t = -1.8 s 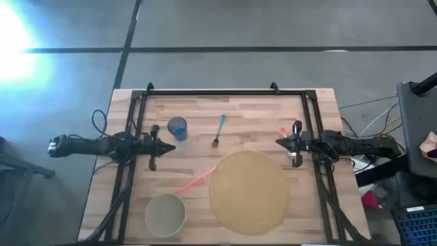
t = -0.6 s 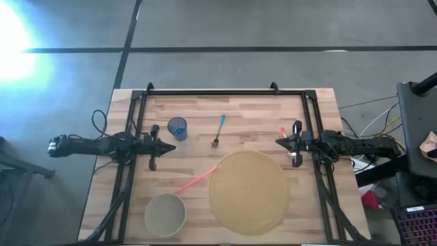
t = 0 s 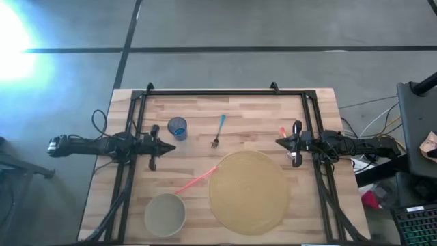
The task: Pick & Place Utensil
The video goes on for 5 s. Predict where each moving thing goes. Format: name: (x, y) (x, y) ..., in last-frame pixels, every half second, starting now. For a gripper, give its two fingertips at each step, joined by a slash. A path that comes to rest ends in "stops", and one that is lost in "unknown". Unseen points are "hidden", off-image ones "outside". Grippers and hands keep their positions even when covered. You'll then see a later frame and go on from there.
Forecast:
robot's left gripper: (176, 149)/(176, 149) (176, 149)/(176, 149) (176, 149)/(176, 149) (176, 149)/(176, 149) (176, 148)/(176, 150) (175, 143)/(175, 150) (172, 143)/(172, 150) (171, 151)/(170, 158) (168, 173)/(168, 181) (165, 183)/(165, 191) (166, 187)/(166, 195)
robot's right gripper: (276, 141)/(276, 141) (276, 141)/(276, 141) (276, 141)/(276, 141) (276, 141)/(276, 141) (276, 141)/(276, 141) (276, 141)/(276, 141) (276, 141)/(276, 141) (277, 136)/(277, 136) (277, 135)/(277, 135) stops

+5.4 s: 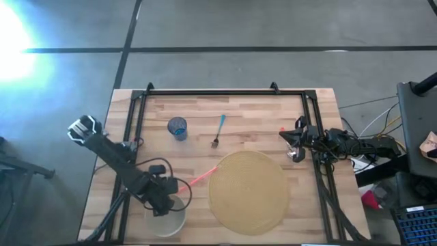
grey bowl: (165, 215) (165, 215) (165, 214) (164, 213) (167, 209) (191, 209) (210, 195) (225, 180) (231, 171) (236, 167) (241, 175)
robot's left gripper: (167, 190)/(168, 198) (167, 191)/(168, 198) (164, 193)/(165, 196) (163, 195)/(163, 196) (165, 191)/(166, 191) (189, 188)/(189, 188) (205, 174)/(205, 174) (216, 157)/(216, 157) (220, 139)/(221, 139) (227, 148)/(227, 149) (233, 154)/(233, 155)

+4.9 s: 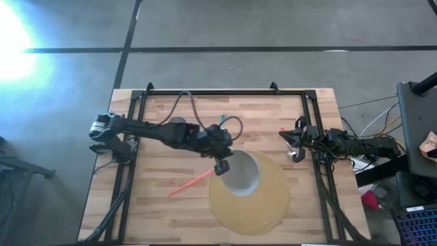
grey bowl: (240, 173) (241, 182) (241, 183) (242, 184) stops
robot's left gripper: (232, 153)/(232, 153) (234, 166)/(234, 166) (233, 166)/(233, 167) (235, 168)/(235, 168) (237, 169)/(237, 170) (237, 168)/(238, 170) (236, 161)/(239, 167) (235, 153)/(237, 160) (221, 140)/(223, 148) (206, 146)/(207, 154) (201, 149)/(201, 157)

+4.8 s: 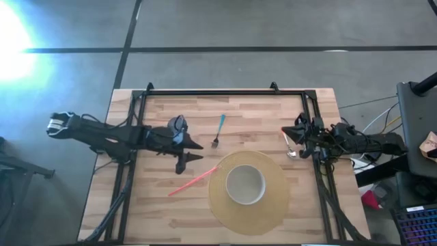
robot's right gripper: (281, 129)/(281, 129) (283, 120)/(283, 120) (294, 116)/(294, 116) (293, 125)/(297, 123) (287, 137)/(292, 133) (284, 142)/(289, 138) (283, 142)/(288, 139) (282, 143)/(286, 140) (284, 141)/(286, 140) stops

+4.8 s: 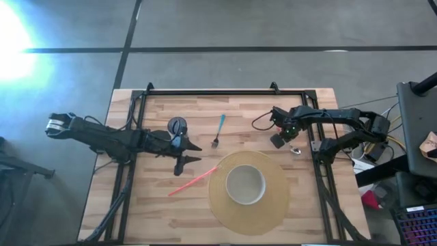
spoon with orange handle: (288, 141) (284, 146) (278, 151) (267, 158) (259, 158) (251, 163) (245, 170) (240, 176) (240, 180) stops
robot's right gripper: (284, 139)/(284, 139) (279, 143)/(279, 142) (272, 150)/(272, 150) (262, 156)/(262, 156) (254, 154)/(254, 154) (247, 160)/(247, 160) (238, 168)/(238, 168) (236, 174)/(237, 174) (235, 176)/(235, 176) stops

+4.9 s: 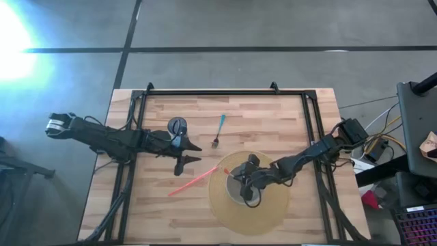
robot's left gripper: (202, 150)/(201, 158) (202, 150)/(201, 158) (202, 150)/(201, 158) (202, 150)/(201, 158) (201, 150)/(201, 158) (196, 144)/(197, 152) (184, 130)/(187, 138) (176, 122)/(179, 129) (177, 125)/(179, 132) (179, 129)/(182, 136) (179, 128)/(182, 135)
robot's right gripper: (233, 177)/(234, 177) (235, 177)/(235, 177) (234, 177)/(234, 177) (234, 179)/(235, 175) (237, 181)/(238, 175) (243, 174)/(243, 169) (249, 169)/(250, 165) stops

